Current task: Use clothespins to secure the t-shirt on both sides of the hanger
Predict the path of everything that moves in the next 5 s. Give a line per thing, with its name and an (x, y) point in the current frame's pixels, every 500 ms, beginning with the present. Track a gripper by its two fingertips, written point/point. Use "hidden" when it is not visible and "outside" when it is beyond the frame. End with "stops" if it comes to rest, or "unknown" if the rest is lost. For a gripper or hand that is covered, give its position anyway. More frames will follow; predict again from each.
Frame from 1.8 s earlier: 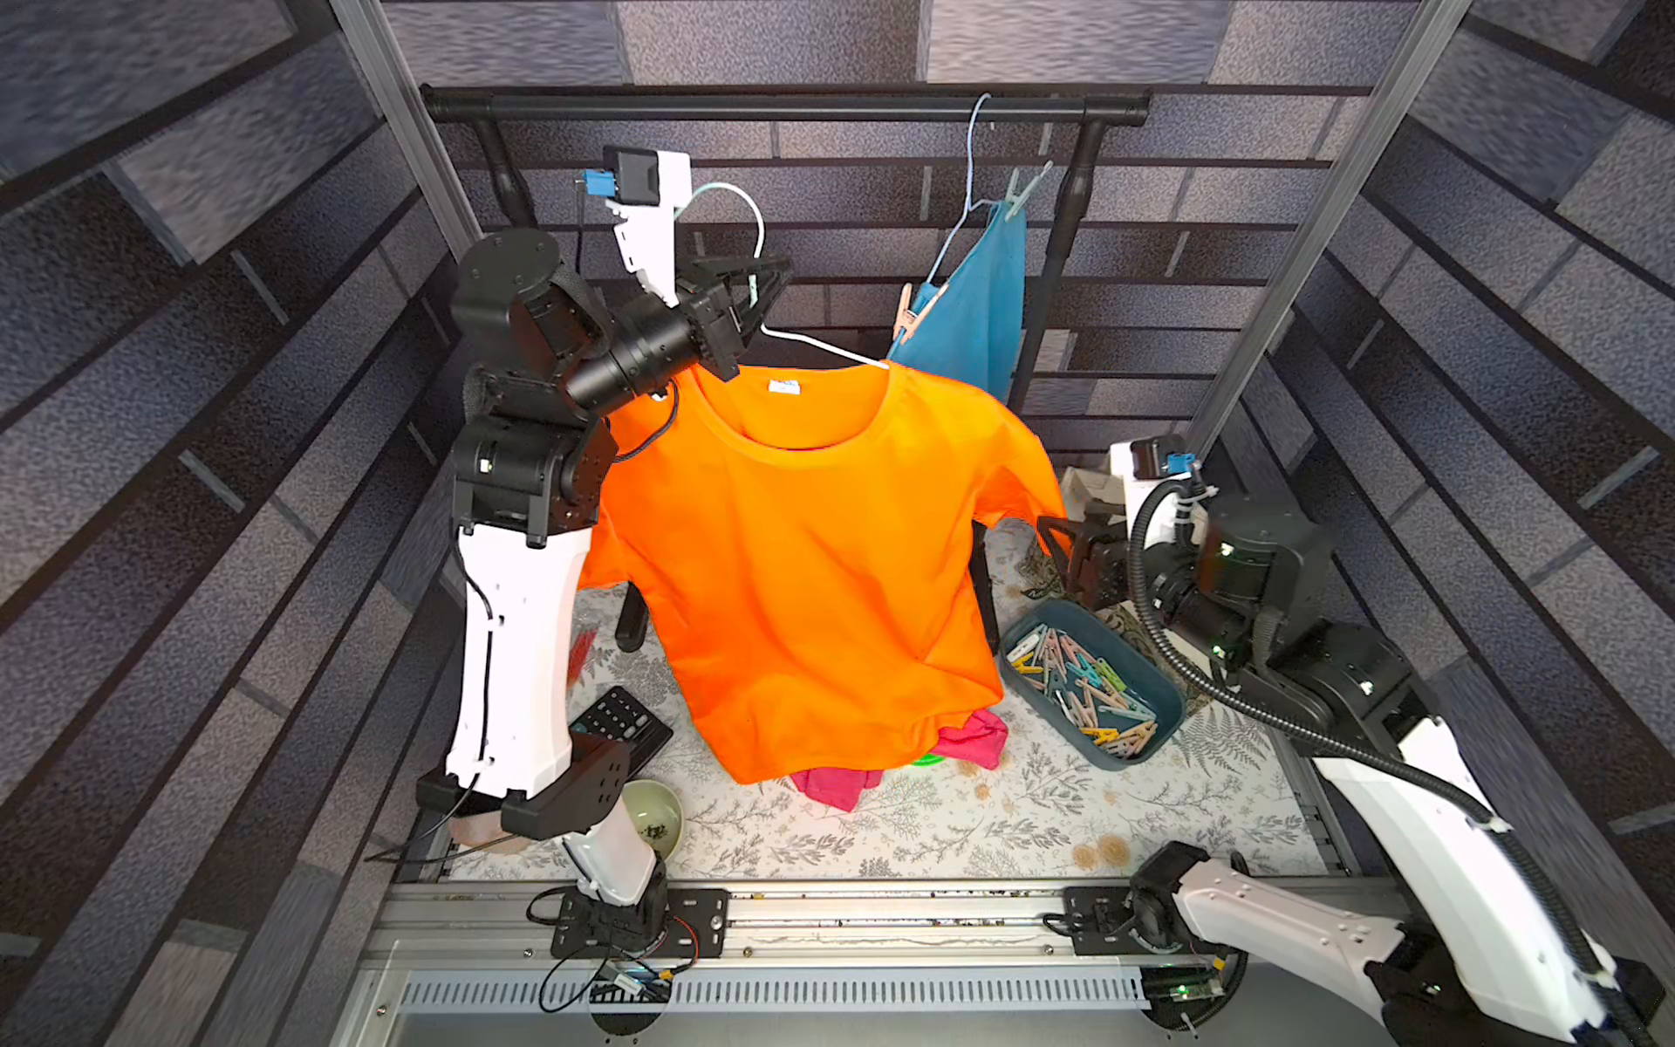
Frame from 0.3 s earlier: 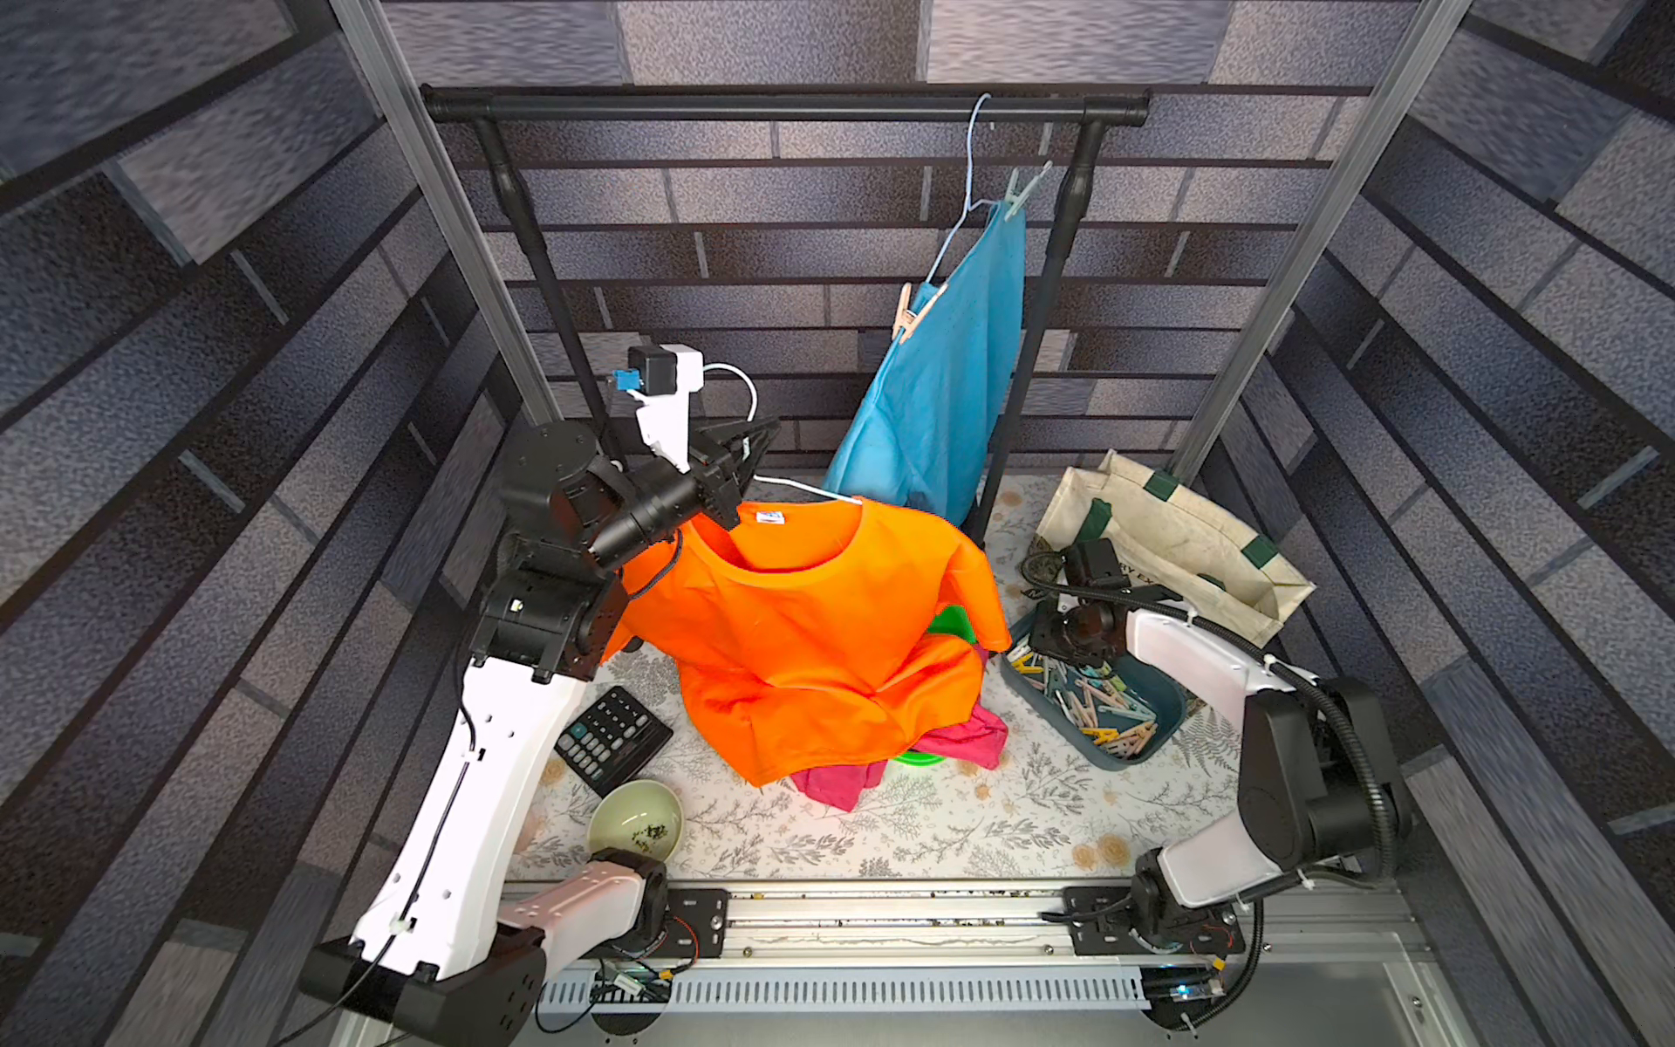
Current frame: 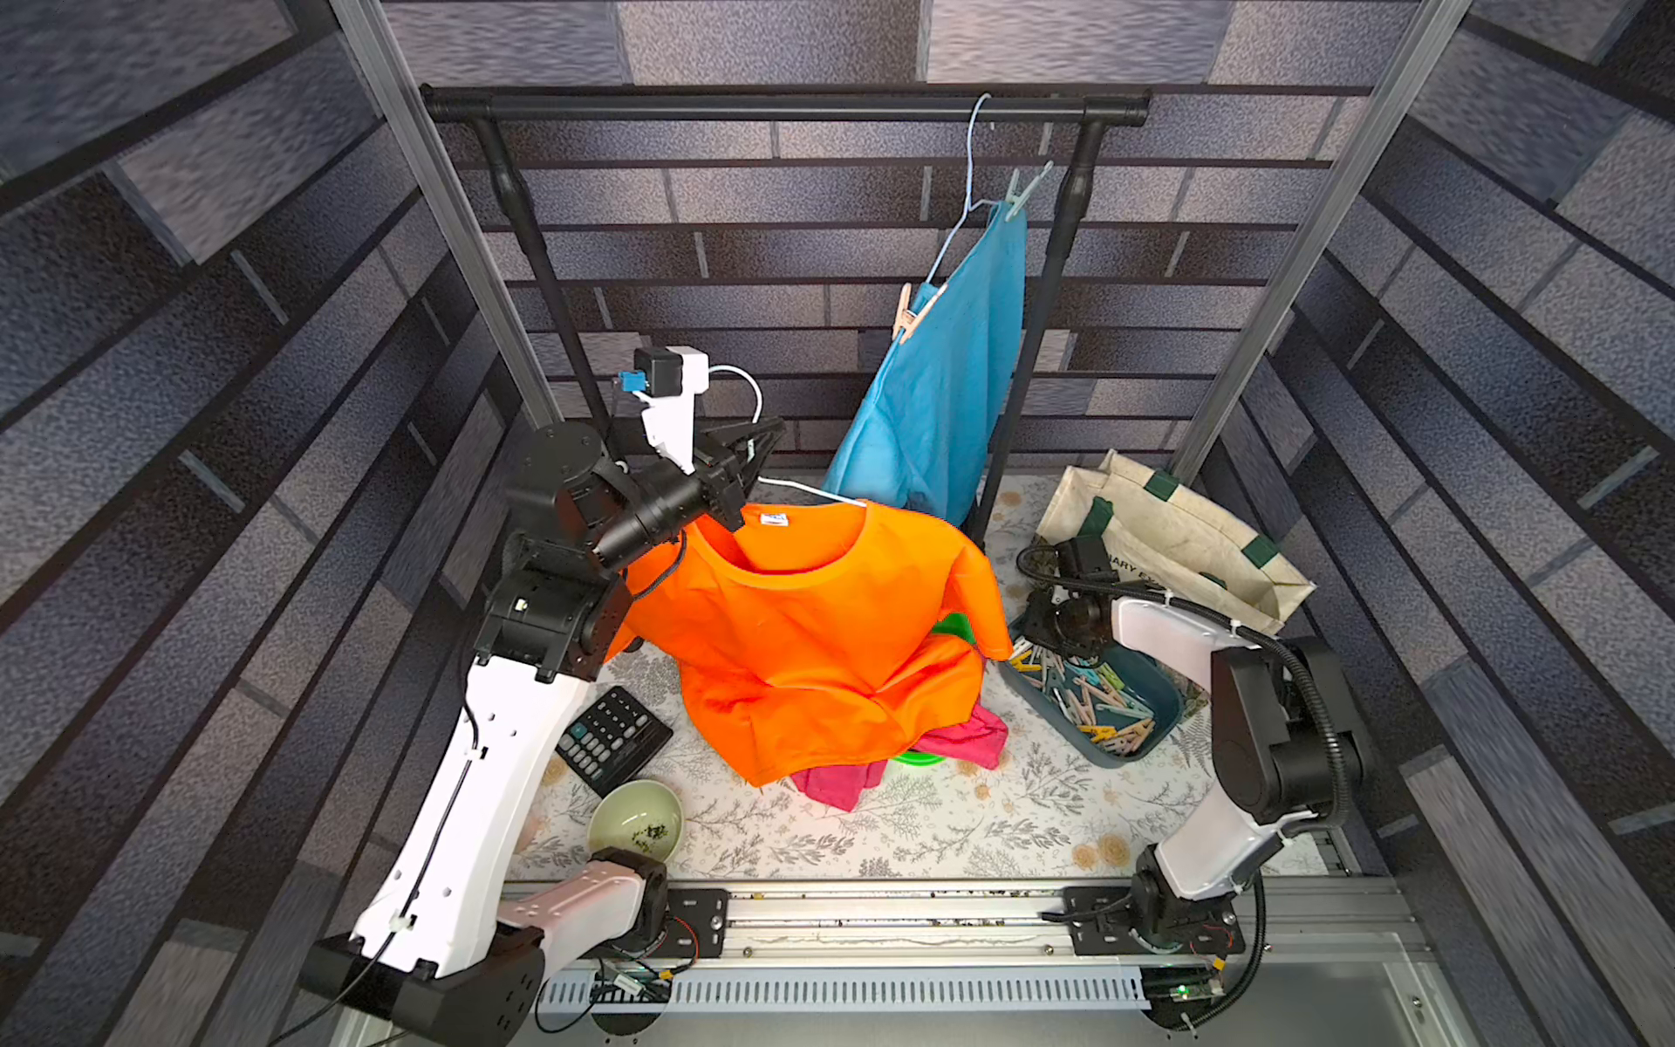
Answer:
right gripper: (1021, 636)/(1042, 654) (1031, 636)/(1052, 652) (1052, 641)/(1068, 654) (1056, 658)/(1074, 671) (1059, 675)/(1080, 688) (1070, 672)/(1091, 685) (1076, 668)/(1096, 682) (1082, 664)/(1101, 680) (1088, 664)/(1107, 679) (1085, 680)/(1103, 693) (1075, 681)/(1089, 694)

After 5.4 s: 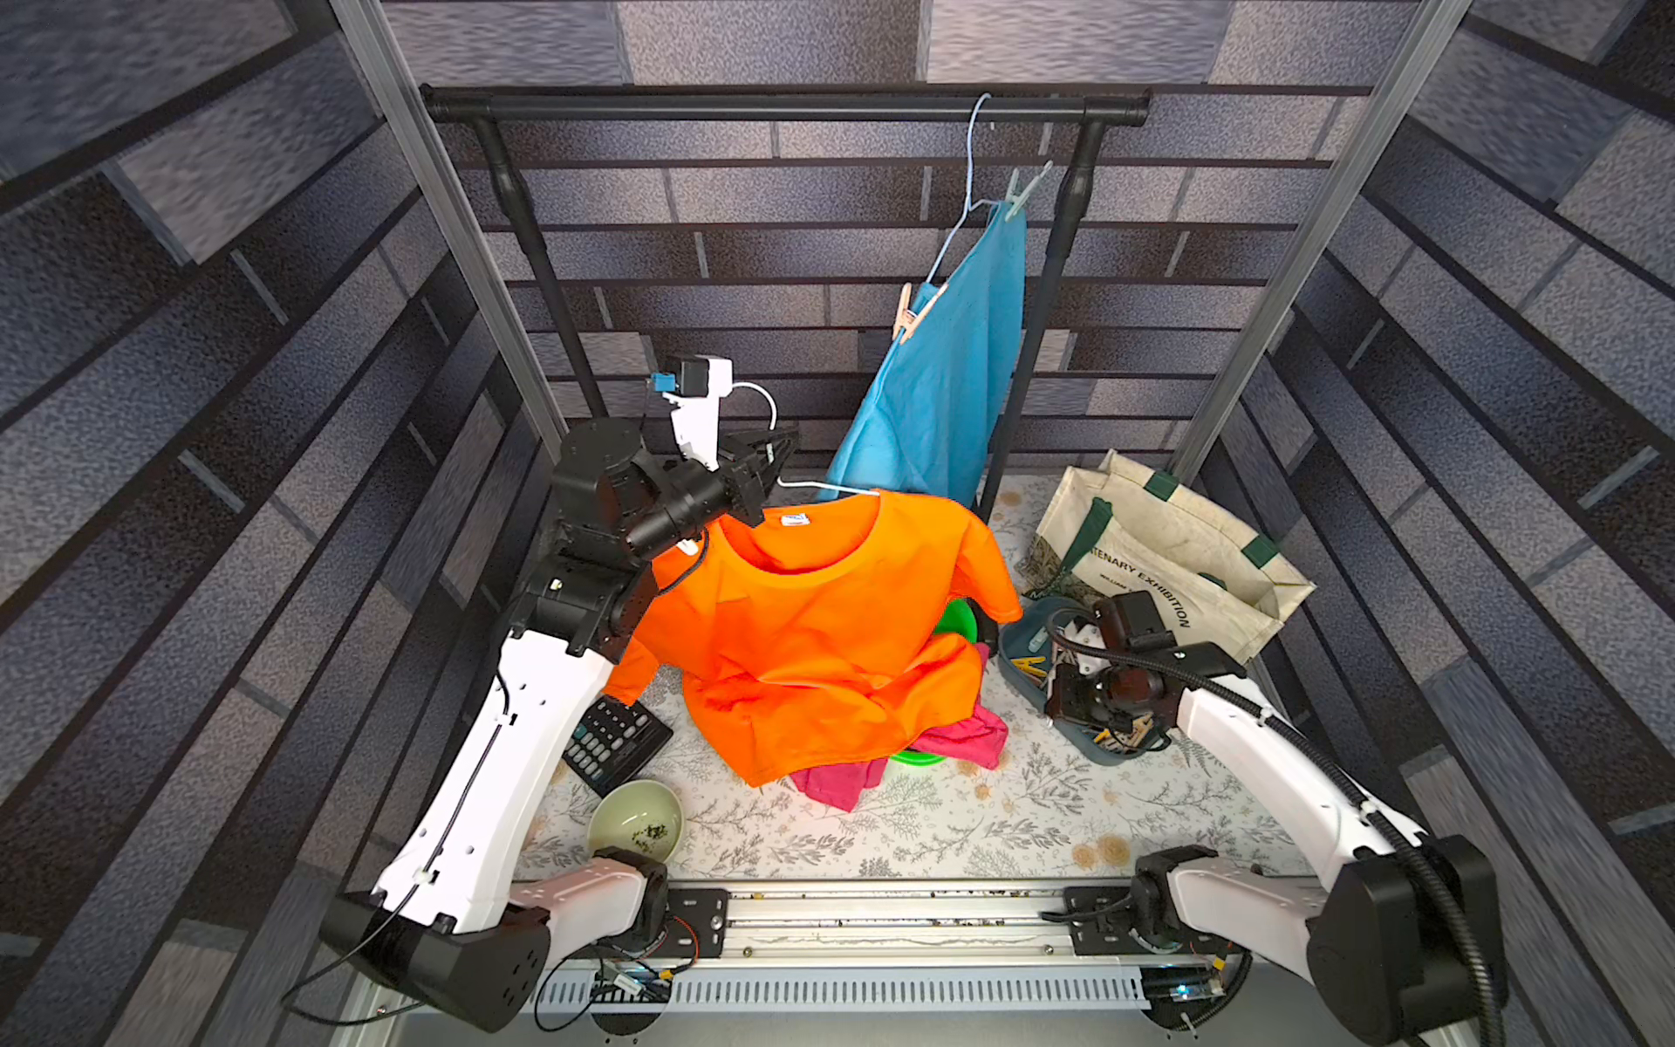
orange t-shirt: (822, 628) (819, 626) (816, 624) (812, 626) (809, 631) (809, 631) (809, 632) (810, 638) (811, 644) (810, 656) (809, 665)
white wire hanger: (790, 487) (788, 484) (788, 484) (789, 489) (790, 497) (790, 497) (791, 499) (795, 506) (798, 513) (798, 536) (798, 552)
white clothespin: (686, 544) (683, 544) (683, 546) (684, 550) (686, 554) (686, 552) (689, 554) (693, 564) (696, 573) (683, 591) (673, 605)
white clothespin: hidden hidden hidden hidden (1029, 777) (1029, 776) (1027, 755) (1021, 667) (1015, 578) (978, 553) (950, 539)
left gripper: (796, 429)/(798, 437) (793, 429)/(796, 437) (795, 429)/(797, 437) (798, 431)/(800, 439) (801, 435)/(803, 442) (801, 435)/(804, 442) (804, 436)/(807, 444) (809, 445)/(812, 452) (814, 453)/(817, 461) (815, 474)/(818, 482) (817, 489)/(819, 497)
right gripper: (1050, 704)/(1060, 715) (1018, 793)/(1029, 806) (1023, 807)/(1035, 822) (1029, 795)/(1044, 810) (1031, 761)/(1049, 776) (1021, 756)/(1036, 769) (1020, 740)/(1033, 750) (1016, 655)/(1027, 666) (1013, 571)/(1021, 581) (978, 543)/(981, 554) (953, 529)/(953, 539)

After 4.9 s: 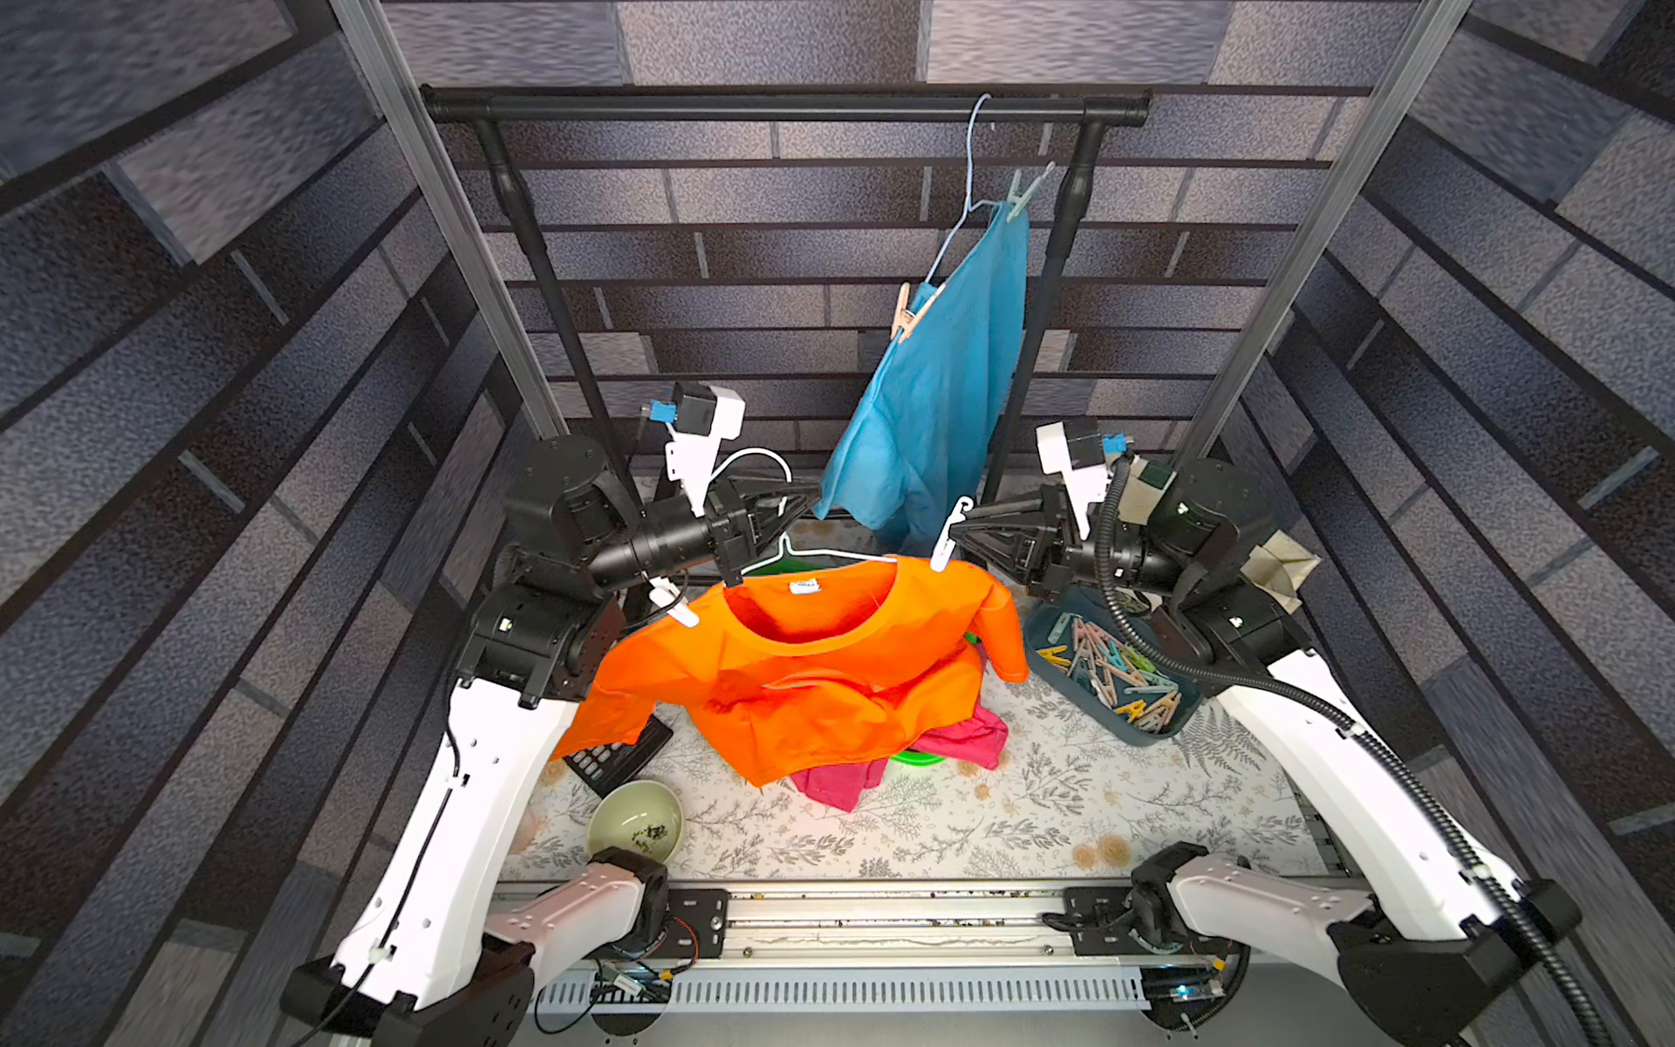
orange t-shirt: (809, 665) (809, 667) (811, 665) (814, 657) (833, 642) (815, 624) (763, 469) (809, 446) (833, 443) stops
white wire hanger: (798, 552) (801, 555) (801, 550) (806, 547) (821, 515) (768, 476) (757, 251) (800, 232) (822, 233) stops
white clothespin: (673, 605) (673, 605) (670, 589) (682, 569) (722, 517) hidden (694, 196) (765, 191) (804, 187) (810, 184) (818, 185)
white clothespin: (950, 534) (945, 552) (950, 547) (962, 559) (966, 541) (902, 493) (861, 311) (867, 304) (866, 313) (850, 321) (833, 323)
left gripper: (817, 489)/(819, 497) (824, 492)/(824, 503) (827, 479)/(827, 489) (837, 486)/(837, 497) (779, 411)/(786, 419) (677, 393)/(687, 401) (611, 417)/(632, 447) (600, 429)/(625, 457) (633, 450)/(654, 476) (695, 501)/(712, 512) (720, 547)/(736, 542)
right gripper: (953, 523)/(953, 534) (947, 542)/(947, 552) (960, 560)/(953, 597) (975, 577)/(958, 609) (969, 578)/(960, 593) (905, 537)/(899, 548) (856, 363)/(851, 376) (857, 347)/(850, 366) (867, 404)/(859, 422) (945, 535)/(937, 551) (970, 649)/(973, 673)

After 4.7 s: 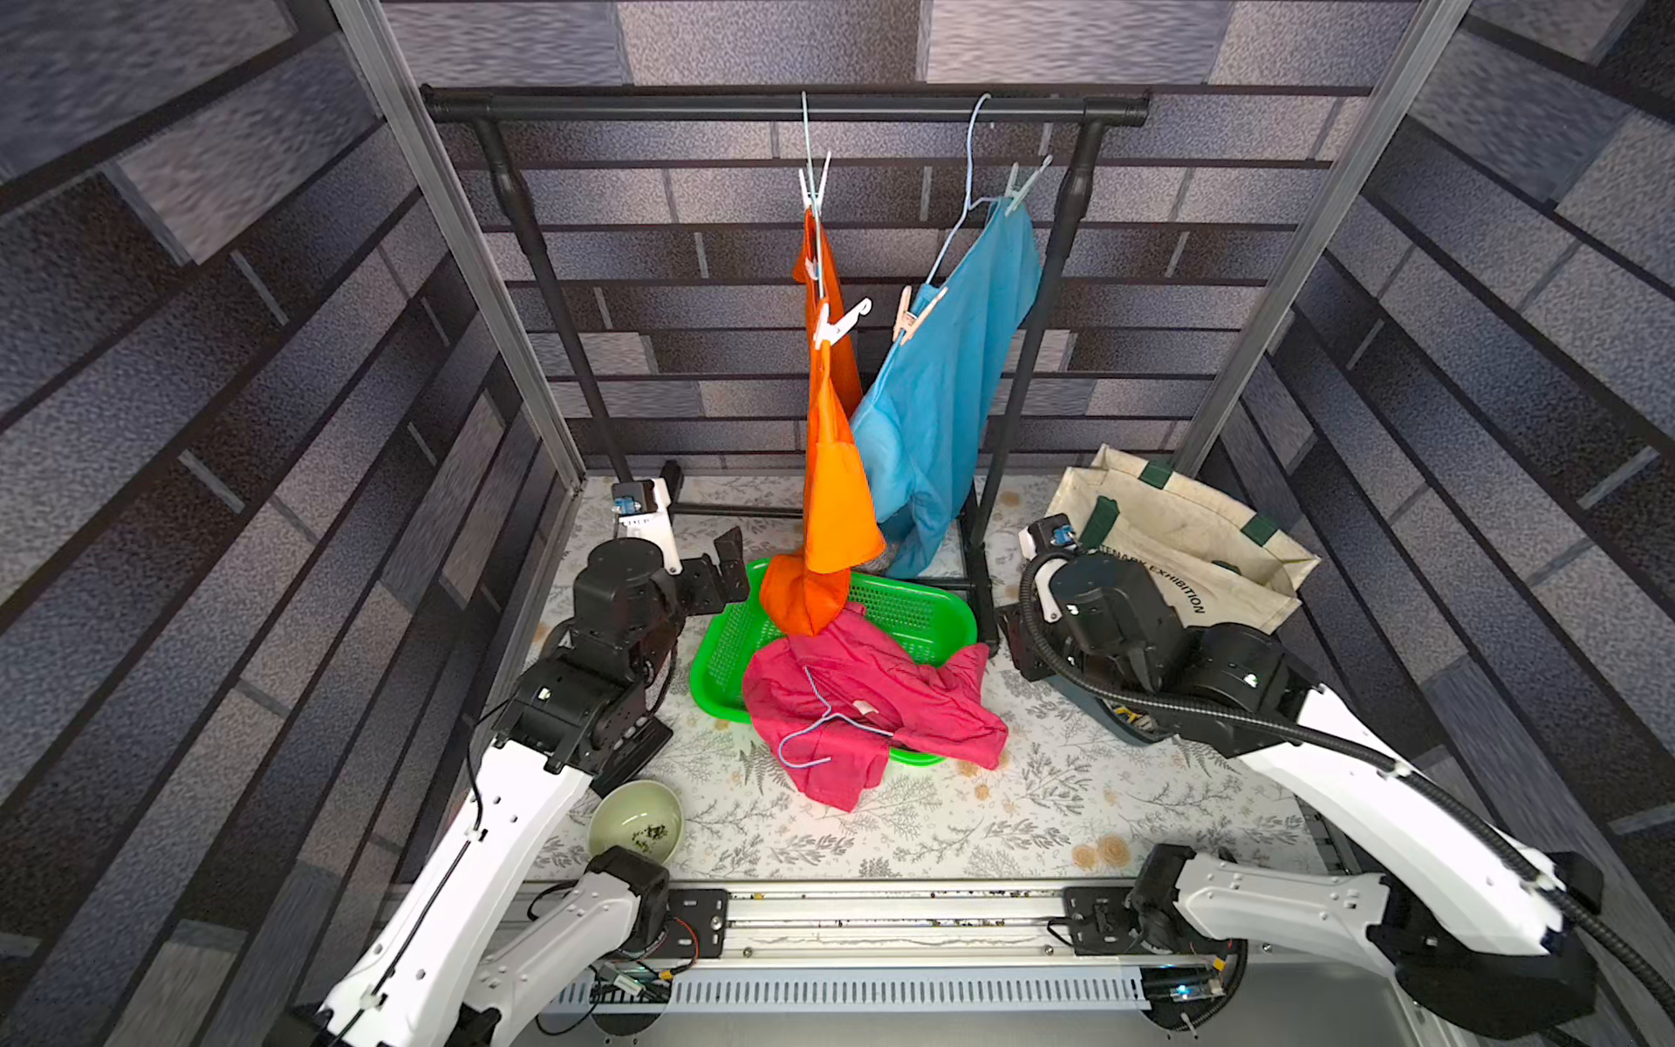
pale lilac wire hanger: (843, 712) (843, 712) (844, 710) (845, 707) (847, 694) (850, 658) (854, 664) (875, 662) (888, 655) (891, 649) (883, 631)
left gripper: (722, 534)/(741, 531) (717, 558)/(733, 552) (712, 560)/(730, 555) (708, 562)/(728, 557) (707, 562)/(728, 557) (709, 561)/(741, 555) (746, 589)/(770, 597) (832, 639)/(826, 666) (880, 638)/(875, 660) (898, 618)/(894, 637) (897, 589)/(897, 599)
right gripper: (1008, 605)/(1000, 620) (937, 688)/(950, 720) (910, 698)/(925, 725) (882, 707)/(900, 729) (877, 704)/(890, 719) (889, 680)/(899, 689) (905, 678)/(912, 686) (928, 671)/(933, 679) (935, 665)/(940, 673) (944, 661)/(946, 672) (963, 645)/(953, 668)

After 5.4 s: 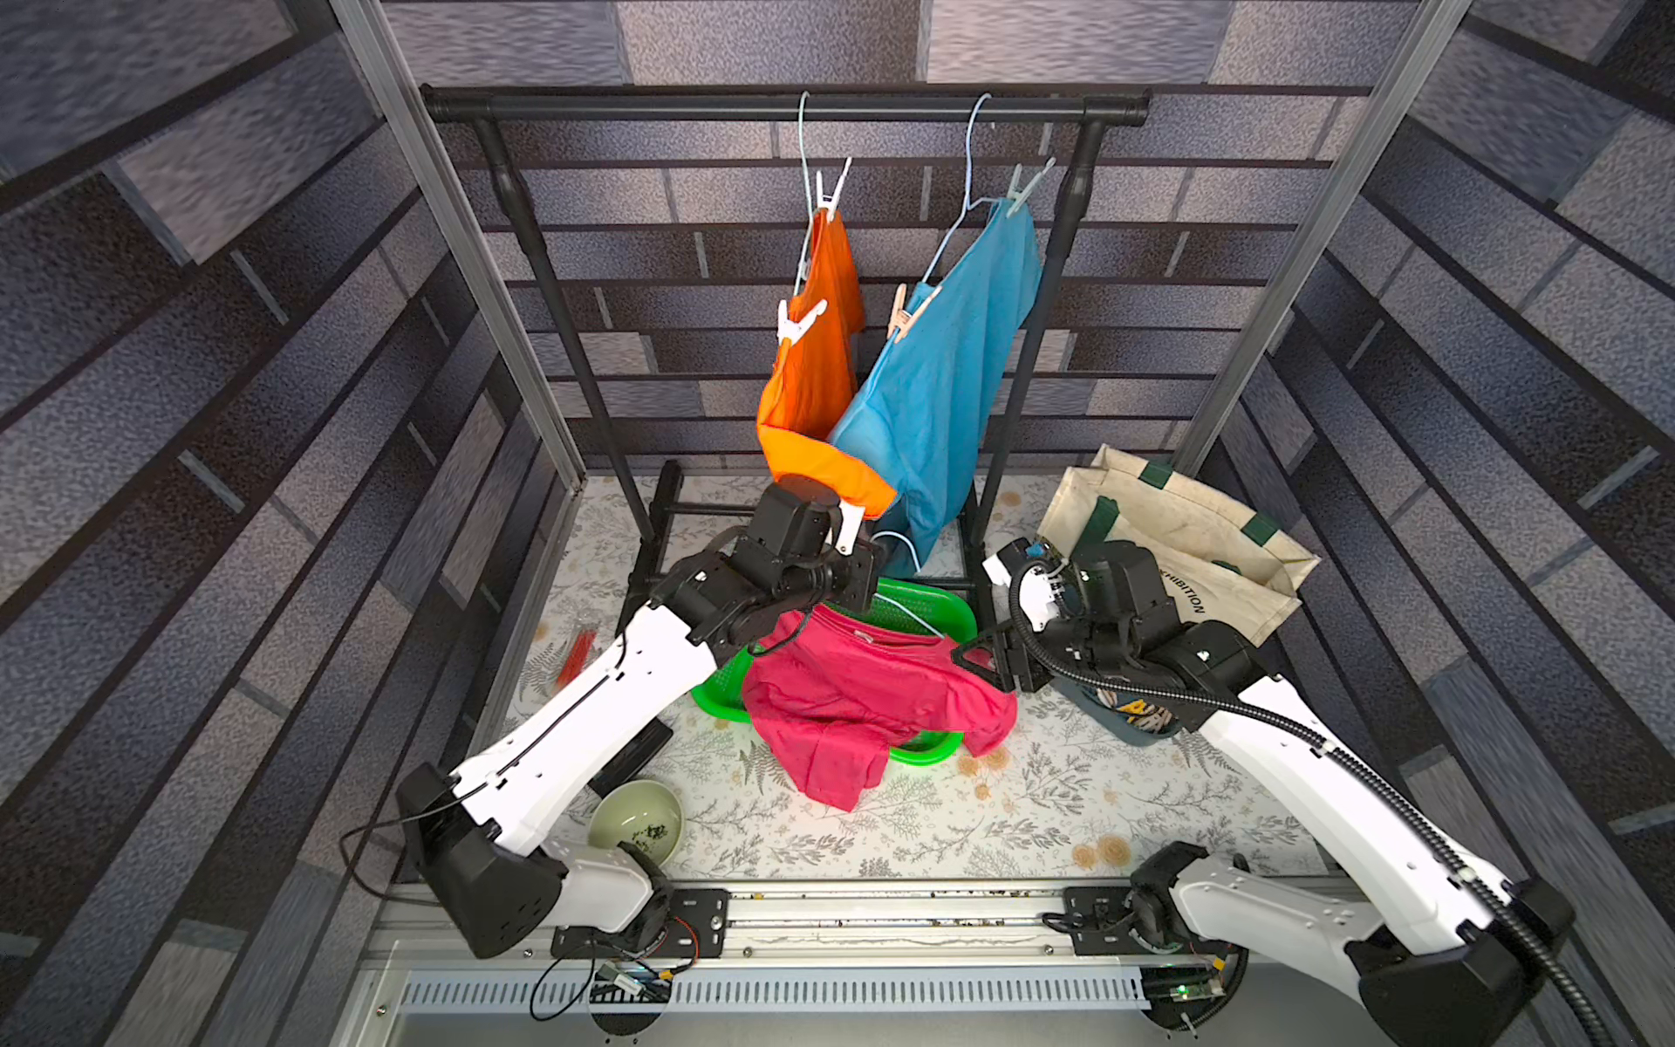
orange t-shirt: (817, 393) (735, 356) (680, 346) (712, 354) stops
white wire hanger: (806, 238) (763, 227) stops
white clothespin: (832, 191) (833, 233) (810, 245) (810, 227) stops
white clothespin: (798, 322) (708, 266) (696, 241) (721, 277) (718, 277) (716, 277) stops
pink t-shirt: (861, 694) (805, 615) (752, 587) (766, 600) stops
pale lilac wire hanger: (866, 602) (761, 482) (686, 433) (717, 443) (717, 445) (717, 447) (715, 453) stops
mint green clothespin: hidden hidden hidden hidden hidden hidden (1076, 636) (1047, 746) (1023, 756) stops
left gripper: (882, 547)/(882, 558) (740, 439)/(747, 449) (658, 393)/(669, 400) (703, 414)/(713, 420) (700, 416)/(711, 421) (697, 418)/(708, 423) (691, 421)/(701, 427) stops
right gripper: (963, 641)/(953, 660) (1013, 615)/(1009, 636) (1057, 609)/(1069, 633) (1059, 635)/(1079, 650) (1064, 632)/(1082, 647) (1069, 629)/(1085, 643) (1076, 626)/(1086, 636) (1044, 741)/(1055, 751) (1036, 733)/(1052, 746) (1015, 772)/(1034, 785) (987, 736)/(1010, 749)

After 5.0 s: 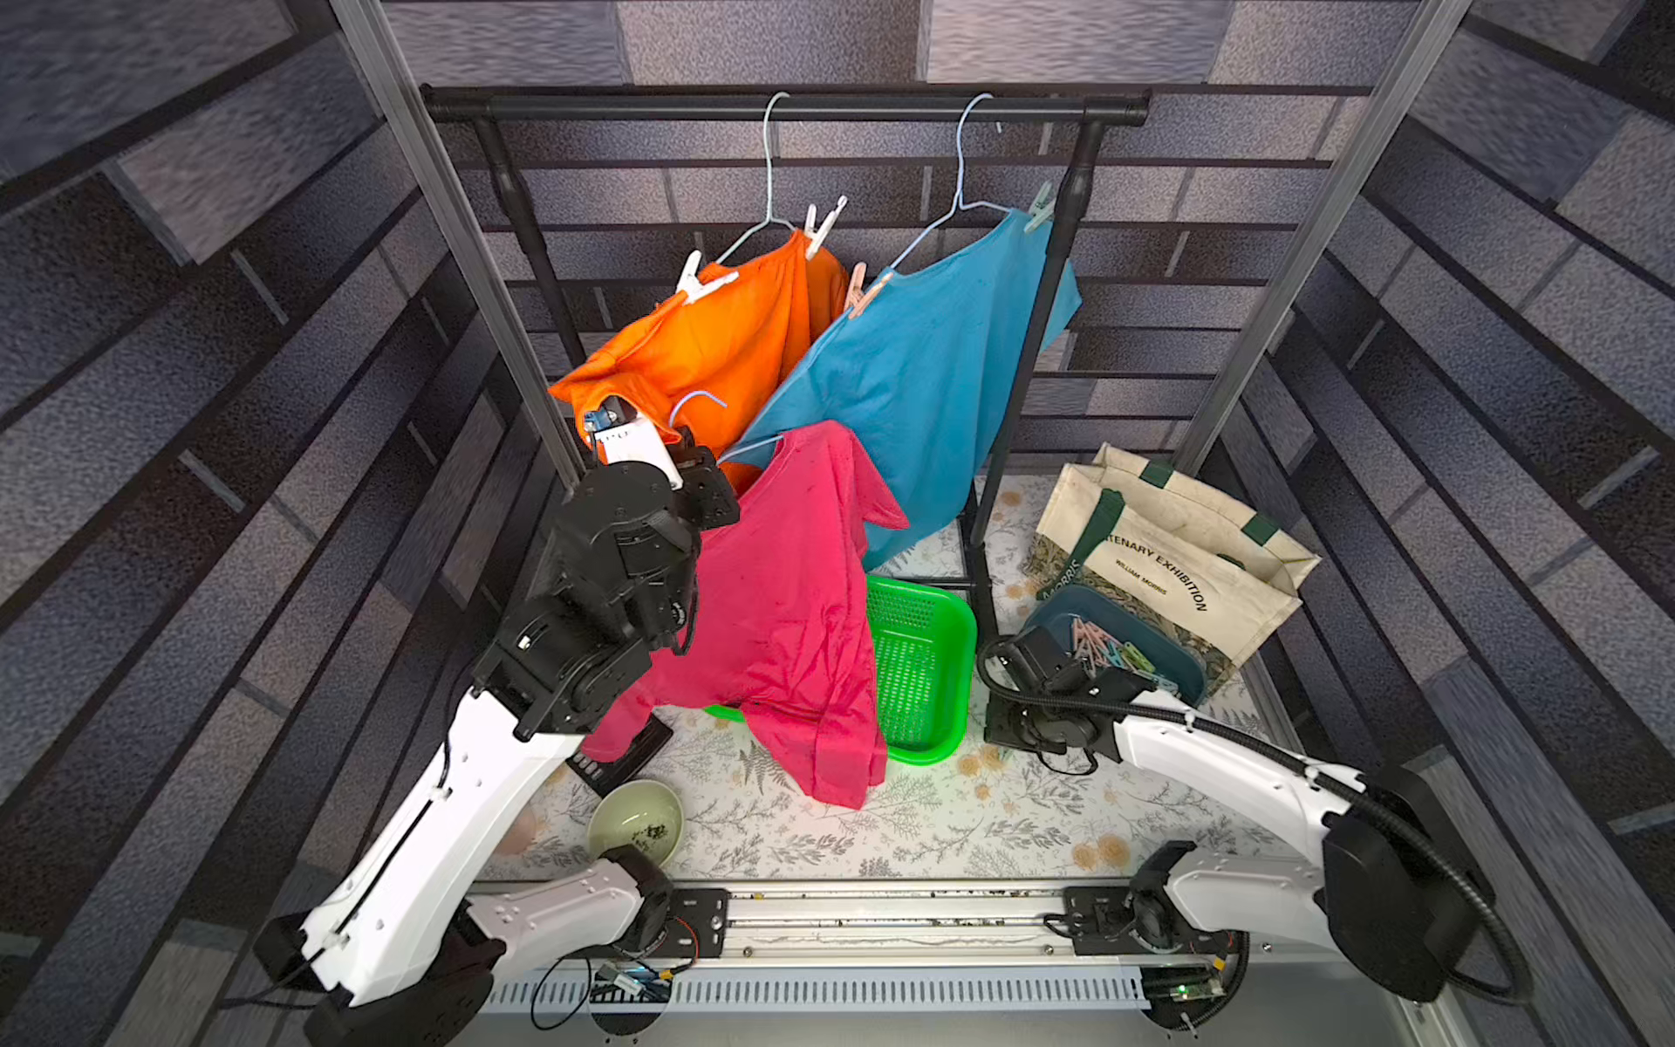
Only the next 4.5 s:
orange t-shirt: (707, 359) (704, 359) (711, 361) (718, 363) (746, 380) (752, 390) stops
white clothespin: (704, 277) (701, 277) (705, 280) (708, 282) (738, 288) (755, 286) stops
pink t-shirt: (775, 607) (772, 607) (777, 611) (782, 614) (803, 633) (832, 660) (840, 661) (852, 662) stops
pale lilac wire hanger: (712, 461) (709, 463) (721, 469) (733, 475) (775, 513) (801, 546) (816, 542) (827, 539) stops
mint green clothespin: (1023, 756) (1023, 756) (1020, 745) (1016, 733) (1005, 599) (996, 525) stops
left gripper: (686, 429)/(696, 435) (680, 432)/(691, 437) (691, 435)/(702, 441) (702, 439)/(712, 444) (759, 466)/(767, 474) (792, 490)/(797, 498) (808, 485)/(811, 493) (817, 480)/(820, 488) stops
right gripper: (987, 736)/(1010, 749) (992, 741)/(1013, 751) (1000, 731)/(1016, 742) (1009, 722)/(1020, 732) (1002, 589)/(1010, 599) (996, 519)/(997, 532) (993, 535)/(993, 546) (996, 544)/(996, 555) (1010, 534)/(1010, 545) (1004, 529)/(1004, 540)

